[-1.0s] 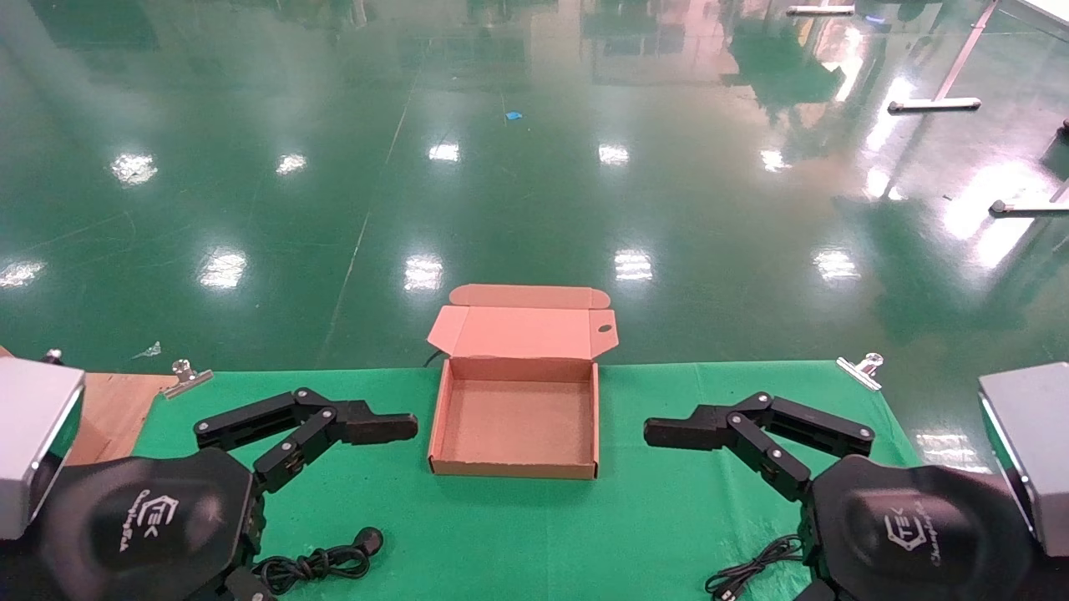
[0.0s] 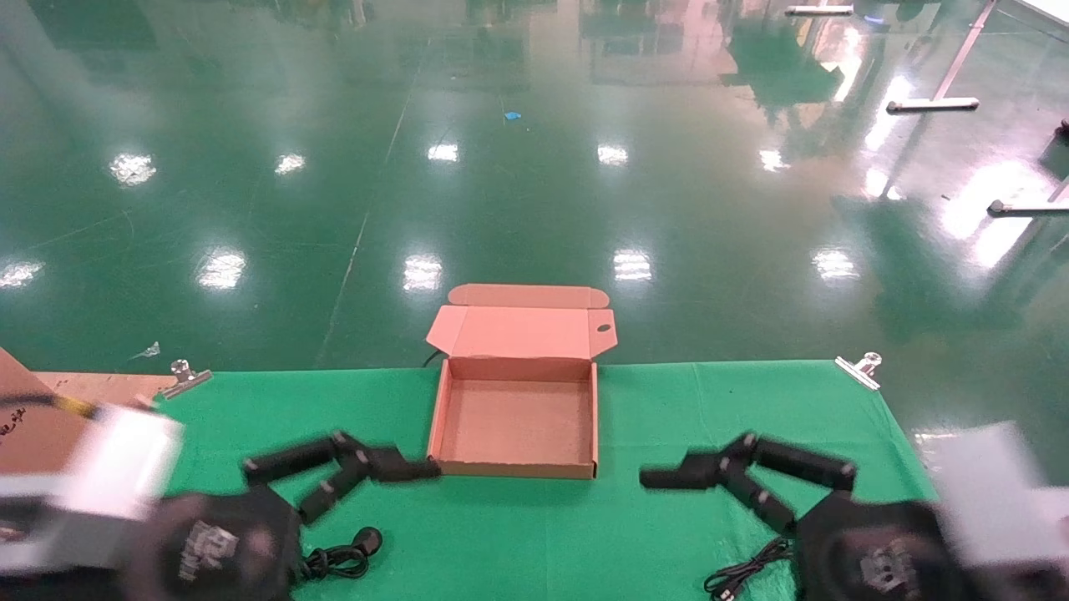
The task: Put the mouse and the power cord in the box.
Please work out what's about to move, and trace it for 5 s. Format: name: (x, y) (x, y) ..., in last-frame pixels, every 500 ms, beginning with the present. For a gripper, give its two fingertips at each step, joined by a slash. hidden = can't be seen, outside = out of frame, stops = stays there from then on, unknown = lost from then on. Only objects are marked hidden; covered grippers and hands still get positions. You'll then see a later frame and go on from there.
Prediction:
black bundled power cord: (314, 563) (314, 563) (314, 563) (314, 563) (316, 564) (316, 561) (319, 557) (329, 552) (362, 462) (409, 317) (450, 310)
black wired mouse: (855, 563) (855, 563) (855, 563) (855, 563) (855, 563) (855, 563) (855, 563) (844, 553) (743, 464) (586, 327) (600, 319)
robot's left gripper: outside/(425, 498) outside/(365, 545) outside/(312, 533) (293, 585)/(296, 520) (301, 587)/(304, 523) (304, 584)/(309, 532) (311, 575)/(314, 549) (321, 568)/(324, 553) (351, 473)/(355, 459) (400, 339)/(404, 326) (432, 325)/(436, 313)
robot's right gripper: outside/(657, 543) outside/(747, 573) outside/(757, 545) outside/(736, 545) outside/(731, 545) outside/(731, 562) outside/(737, 587) (744, 570)/(739, 560) (683, 450)/(679, 442) (590, 328)/(586, 320) (565, 285)/(562, 277)

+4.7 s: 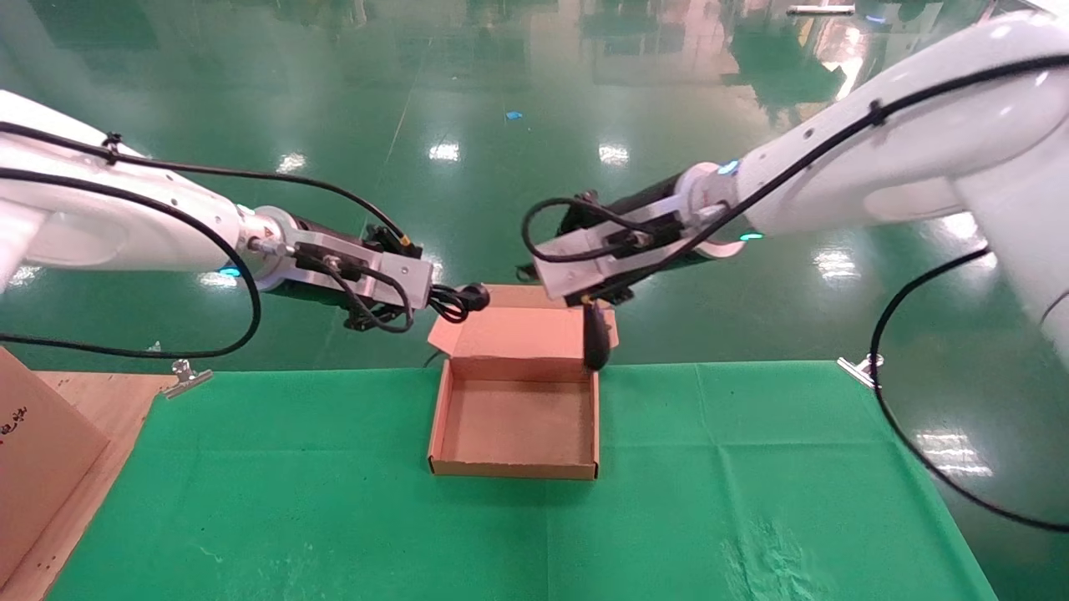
black bundled power cord: (424, 299) (467, 318) (501, 346) (528, 379) (534, 397) stops
black wired mouse: (590, 322) (606, 317) (624, 332) (643, 361) (601, 382) (580, 383) (524, 396) (507, 420) (506, 424) stops
robot's left gripper: (412, 317)/(416, 305) (456, 327)/(460, 315) (505, 352)/(507, 340) (519, 380)/(520, 366) (519, 384)/(520, 357) (467, 376)/(457, 329) (422, 380)/(402, 322) (413, 381)/(391, 323) (418, 380)/(394, 321) (434, 368)/(404, 307) (439, 368)/(406, 298)
robot's right gripper: (568, 302)/(565, 294) (575, 287)/(572, 278) (604, 334)/(600, 326) (609, 356)/(605, 347) (589, 361)/(585, 352) (538, 353)/(534, 345) (507, 384)/(504, 376) (523, 413)/(519, 404) (523, 427)/(515, 406) (506, 497)/(503, 443) (502, 532)/(514, 450)

